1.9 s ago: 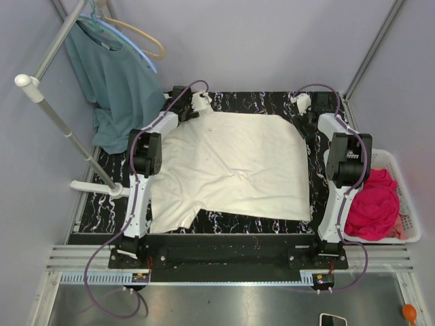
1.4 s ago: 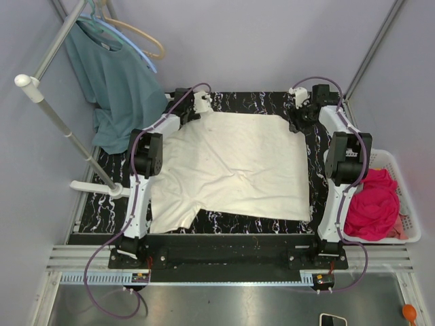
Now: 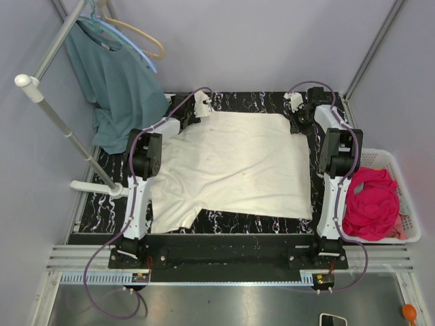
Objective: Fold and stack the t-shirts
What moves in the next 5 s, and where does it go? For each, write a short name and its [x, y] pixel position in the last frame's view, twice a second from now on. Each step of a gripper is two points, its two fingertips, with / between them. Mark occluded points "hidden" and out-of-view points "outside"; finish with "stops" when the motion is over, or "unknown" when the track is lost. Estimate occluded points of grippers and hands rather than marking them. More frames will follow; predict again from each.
robot's right gripper: [292, 132]/[295, 131] [295, 135]/[295, 135] [276, 148]/[277, 147] [274, 154]/[281, 145] [274, 142]/[284, 135] [278, 137]/[288, 134] [275, 139]/[283, 137] [275, 140]/[282, 138] [274, 141]/[280, 139] [273, 142]/[278, 141] [276, 142]/[276, 142]

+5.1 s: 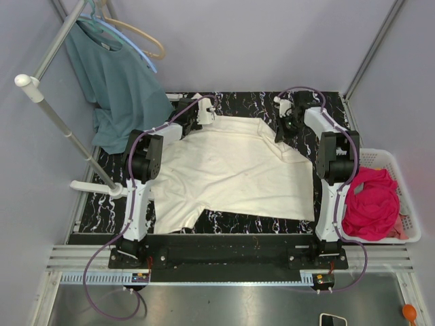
cream t-shirt: [226, 168] [227, 167] [229, 166] [229, 166] [229, 166] [229, 166] [229, 166] [229, 166] [229, 166] [232, 160] [236, 153]
robot's left gripper: [180, 105]/[183, 122] [179, 105]/[183, 122] [178, 105]/[182, 122] [178, 105]/[182, 122] [178, 104]/[182, 122] [175, 104]/[183, 121] [173, 97]/[183, 114] [175, 81]/[187, 96] [181, 95]/[191, 111] [183, 91]/[190, 109] [186, 84]/[191, 101]
robot's right gripper: [276, 142]/[276, 142] [290, 119]/[290, 119] [305, 118]/[305, 118] [308, 118]/[308, 118] [310, 117]/[315, 113] [305, 120]/[317, 114] [290, 120]/[307, 113] [286, 130]/[302, 123] [286, 132]/[302, 124] [291, 127]/[306, 119] [293, 117]/[308, 108]

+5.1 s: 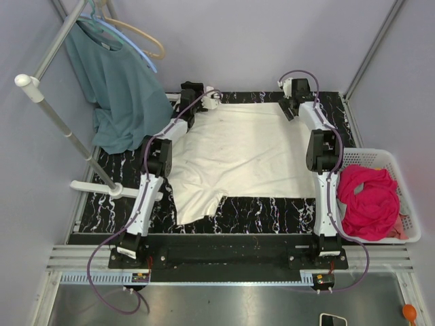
robot's left gripper: [187, 83]/[191, 99] [187, 79]/[190, 94] [180, 78]/[185, 93] [170, 60]/[180, 77] [186, 130]/[193, 153] [189, 181]/[192, 205] [189, 197]/[190, 220] [186, 203]/[186, 223] [186, 214]/[186, 215] [181, 210]/[181, 210] [173, 203]/[173, 203]
robot's right gripper: [293, 116]/[308, 107] [294, 111]/[309, 101] [294, 116]/[310, 106] [299, 111]/[318, 101] [296, 157]/[315, 146] [298, 186]/[315, 175] [297, 187]/[315, 175] [298, 190]/[315, 179] [301, 192]/[317, 179] [304, 192]/[319, 178] [307, 193]/[320, 178]

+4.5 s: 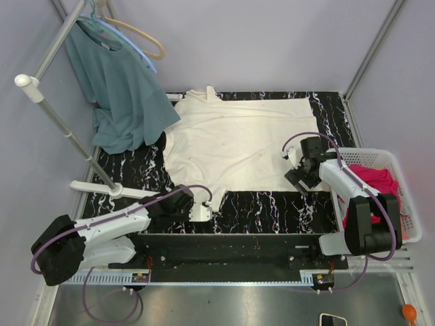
cream t-shirt: [239, 147] [238, 148] [237, 148] [237, 148] [237, 148] [237, 148] [237, 147] [236, 148] [235, 146] [237, 138] [238, 137]
robot's left gripper: [180, 209]/[180, 209] [173, 203]/[173, 203] [170, 199]/[170, 199] [171, 197]/[171, 197] [173, 196]/[173, 196] [173, 193]/[173, 193] [175, 186]/[175, 186] [171, 187]/[171, 187] [169, 179]/[169, 179] [165, 153]/[165, 153] [171, 136]/[171, 136]
robot's right gripper: [304, 192]/[319, 178] [307, 193]/[321, 178] [312, 196]/[322, 181] [315, 199]/[321, 185] [317, 201]/[323, 188] [321, 192]/[321, 192] [317, 186]/[317, 186] [319, 191]/[319, 191] [319, 183]/[319, 183] [319, 169]/[319, 169] [318, 159]/[318, 159]

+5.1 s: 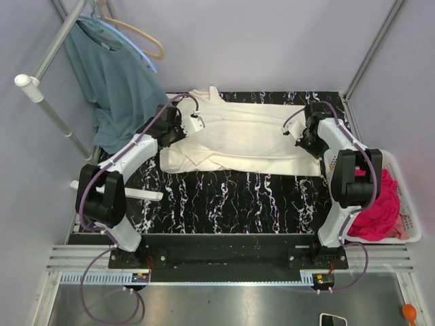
robot's left gripper: [172, 134]/[172, 134] [176, 129]/[176, 129] [179, 126]/[179, 126] [179, 125]/[179, 125] [180, 121]/[180, 121] [180, 121]/[180, 121] [181, 120]/[181, 120] [182, 114]/[182, 114] [181, 104]/[190, 120] [194, 123]/[200, 141] [199, 124]/[205, 142]
robot's right gripper: [317, 157]/[317, 157] [315, 157]/[315, 157] [314, 152]/[314, 152] [314, 151]/[314, 151] [315, 150]/[315, 150] [313, 153]/[319, 144] [313, 155]/[320, 145] [314, 158]/[321, 147] stops

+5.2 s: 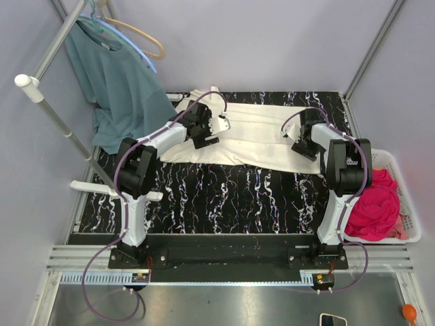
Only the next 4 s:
robot's left gripper: [200, 125]/[205, 143] [200, 129]/[204, 145] [201, 135]/[204, 144] [204, 137]/[204, 137] [209, 122]/[209, 122] [209, 104]/[215, 124] [197, 117]/[205, 136] [189, 123]/[197, 143] [177, 131]/[185, 150]
robot's right gripper: [314, 159]/[321, 148] [314, 159]/[321, 148] [315, 160]/[321, 149] [315, 160]/[322, 149] [315, 160]/[322, 149] [316, 161]/[323, 150] [312, 162]/[324, 146] [304, 164]/[317, 149] [300, 163]/[314, 149]

